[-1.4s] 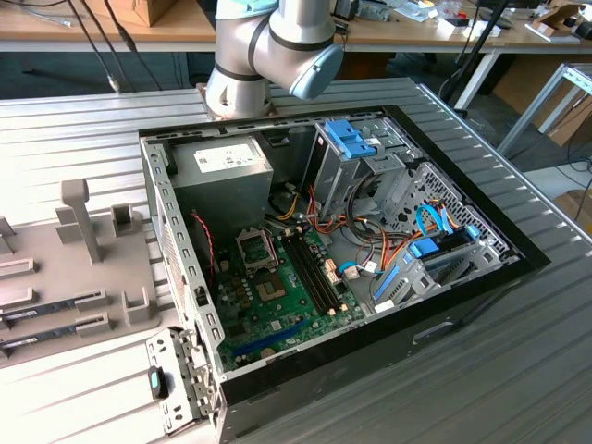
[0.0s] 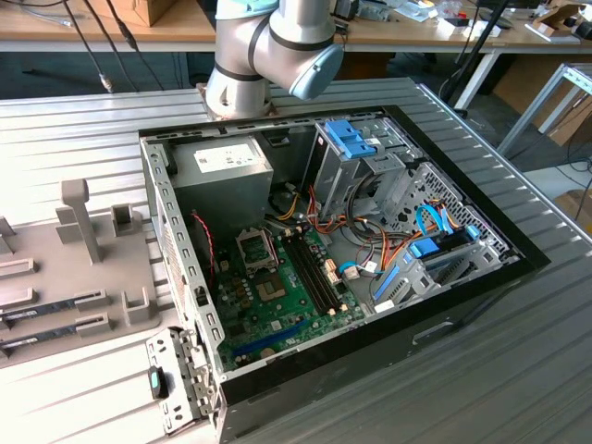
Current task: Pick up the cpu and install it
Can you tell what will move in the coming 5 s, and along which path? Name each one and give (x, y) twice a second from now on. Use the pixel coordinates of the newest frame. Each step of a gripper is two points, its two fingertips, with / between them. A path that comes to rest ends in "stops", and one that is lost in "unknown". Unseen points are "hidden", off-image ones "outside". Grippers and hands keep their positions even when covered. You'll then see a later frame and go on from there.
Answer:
gripper: outside outside outside outside outside outside outside outside outside (1, 142)/outside (11, 141)/outside

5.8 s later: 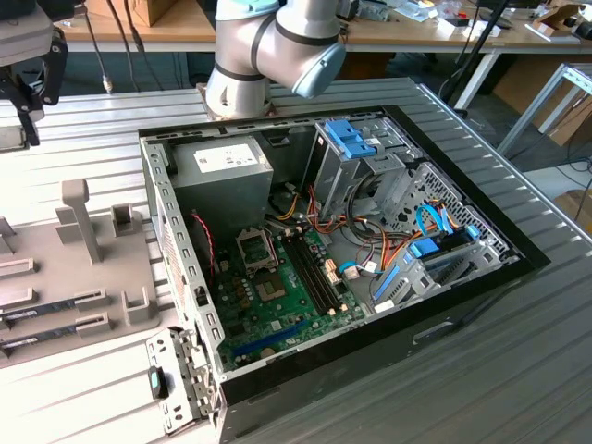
square silver CPU chip: (5, 139) (25, 137) (36, 136) (43, 135) (54, 135) (66, 134) (76, 133) (85, 132) (96, 131) (105, 130) (114, 129)
gripper: (31, 139)/outside (53, 136)/(6, 142) (62, 136)/(16, 141) (70, 135)/(25, 140) (80, 134)/(35, 139) (90, 133)/(46, 138) (99, 132)/(56, 137) (106, 132)/(64, 136) (119, 131)/(77, 135) (126, 130)/(85, 135) (135, 129)/(95, 134)

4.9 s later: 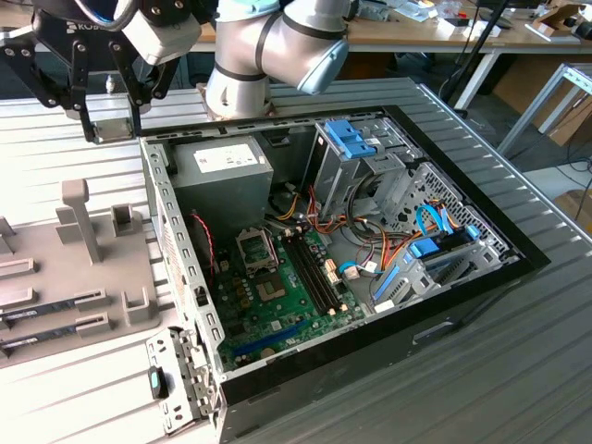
square silver CPU chip: (113, 130) (120, 129) (127, 129) (135, 128) (142, 128) (149, 127) (157, 127) (164, 127) (169, 127) (175, 127) (180, 128)
gripper: (133, 129)/(93, 134) (141, 129)/(102, 133) (148, 128)/(109, 133) (156, 128)/(117, 132) (163, 127)/(126, 131) (169, 127)/(132, 131) (176, 127)/(139, 131) (184, 126)/(149, 130) (192, 126)/(157, 130) (197, 126)/(162, 130) (199, 127)/(164, 131)

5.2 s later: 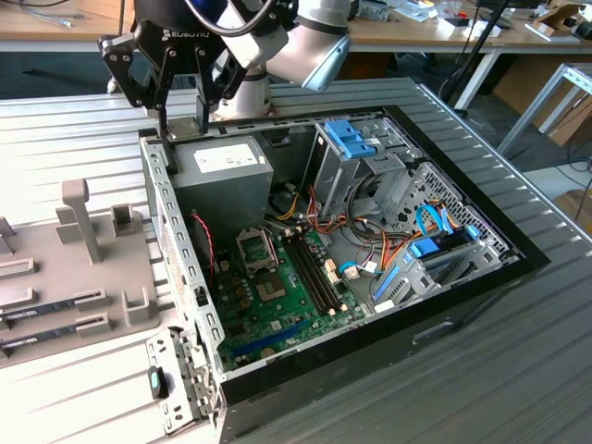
square silver CPU chip: (182, 128) (185, 129) (189, 130) (191, 131) (194, 133) (197, 135) (200, 137) (204, 139) (209, 141) (214, 143) (219, 145)
gripper: (199, 127)/(165, 131) (202, 128)/(168, 132) (205, 129)/(171, 133) (207, 131)/(173, 135) (209, 133)/(175, 137) (212, 135)/(178, 140) (216, 138)/(183, 142) (220, 139)/(187, 144) (225, 141)/(192, 145) (229, 142)/(196, 147) (234, 144)/(202, 149)

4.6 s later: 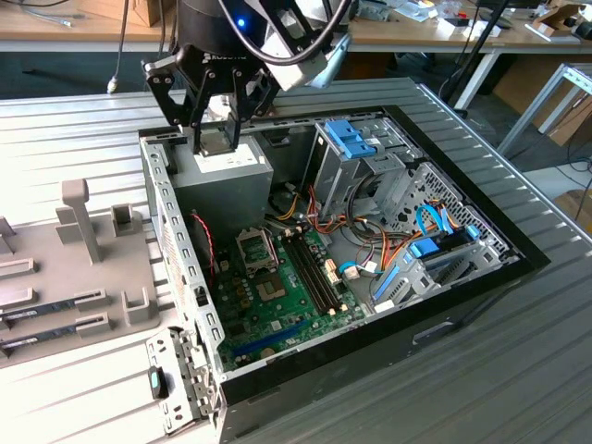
square silver CPU chip: (215, 143) (220, 145) (225, 148) (229, 150) (232, 152) (236, 154) (240, 156) (243, 158) (246, 160) (248, 162) (250, 164)
gripper: (230, 142)/(197, 147) (235, 145)/(203, 149) (239, 146)/(207, 151) (243, 149)/(212, 154) (247, 151)/(216, 156) (250, 153)/(219, 158) (253, 155)/(223, 159) (256, 156)/(226, 161) (258, 158)/(229, 163) (261, 160)/(232, 165) (263, 162)/(234, 167)

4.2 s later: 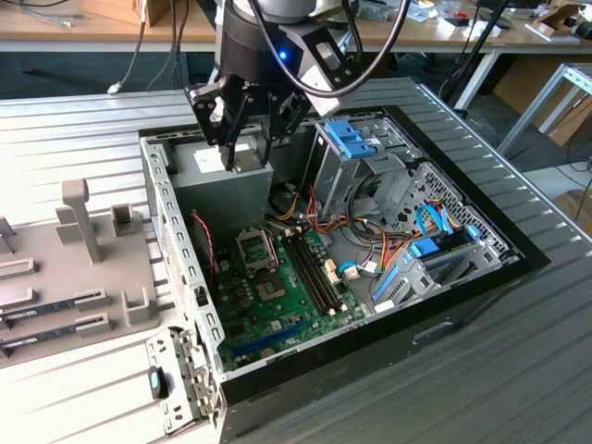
square silver CPU chip: (247, 161) (249, 163) (251, 165) (253, 166) (255, 168) (258, 171) (260, 173) (263, 174) (265, 176) (267, 178) (270, 180)
gripper: (259, 159)/(230, 164) (261, 161)/(232, 166) (263, 163)/(235, 168) (265, 165)/(236, 170) (267, 167)/(239, 172) (270, 169)/(242, 174) (272, 171)/(244, 176) (274, 172)/(246, 177) (276, 174)/(249, 179) (278, 175)/(251, 180) (280, 177)/(254, 182)

